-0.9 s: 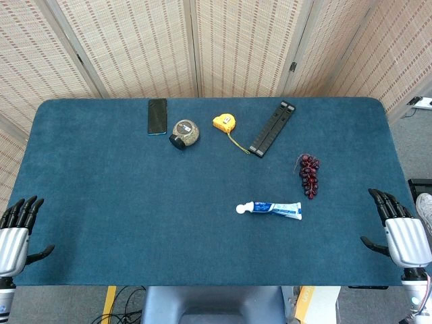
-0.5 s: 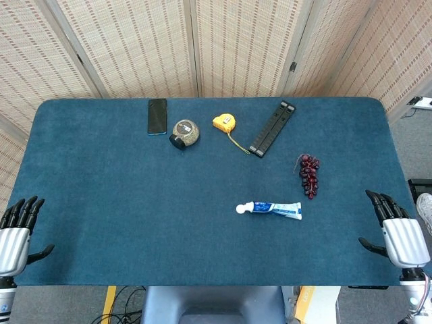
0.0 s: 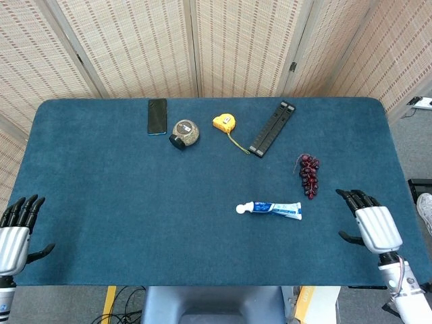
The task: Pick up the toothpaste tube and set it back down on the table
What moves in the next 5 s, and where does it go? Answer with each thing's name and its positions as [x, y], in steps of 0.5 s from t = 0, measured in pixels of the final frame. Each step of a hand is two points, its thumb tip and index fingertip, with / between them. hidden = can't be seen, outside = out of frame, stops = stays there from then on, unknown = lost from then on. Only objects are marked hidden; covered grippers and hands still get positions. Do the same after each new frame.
blue and white toothpaste tube: [271, 209] [271, 209] [271, 209] [271, 209] [269, 208] [252, 209] [221, 212] [198, 210] [192, 207] [190, 209] [194, 211]
left robot hand: [55, 244]/[45, 198] [52, 245]/[42, 198] [51, 246]/[40, 199] [48, 246]/[36, 200] [49, 245]/[37, 199] [71, 224]/[62, 176] [104, 209]/[101, 161] [134, 208]/[138, 161] [151, 213]/[157, 166] [159, 216]/[166, 167] [163, 213]/[166, 163]
right robot hand: [339, 232]/[336, 190] [298, 221]/[289, 192] [281, 219]/[273, 196] [273, 216]/[266, 196] [270, 213]/[265, 198] [254, 214]/[249, 200] [224, 216]/[220, 203] [200, 215]/[197, 202] [193, 212]/[191, 200] [190, 215]/[188, 201] [192, 217]/[190, 203]

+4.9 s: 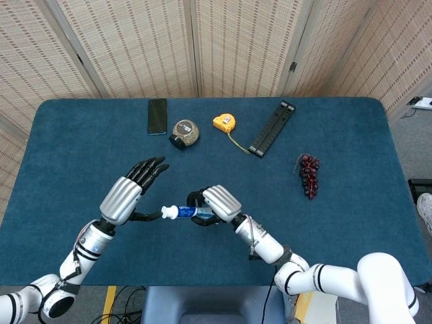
blue and white toothpaste tube: [193, 213] [197, 206] [181, 211] [171, 213] [171, 212] [168, 213] [174, 213] [200, 210] [227, 206] [230, 205] [230, 205]
left robot hand: [163, 213]/[169, 165] [162, 211]/[157, 155] [164, 212]/[169, 159] [168, 214]/[177, 163] [174, 217]/[183, 166] [178, 221]/[189, 170] [177, 220]/[188, 169] [167, 215]/[173, 164] [151, 207]/[153, 160] [128, 198]/[114, 151] [69, 210]/[56, 165]
right robot hand: [191, 218]/[189, 205] [194, 211]/[194, 198] [178, 217]/[177, 203] [169, 219]/[168, 205] [170, 219]/[168, 204] [169, 221]/[166, 204] [174, 220]/[171, 204] [199, 215]/[195, 200] [232, 209]/[220, 187] [262, 194]/[248, 159] [328, 203]/[322, 171]

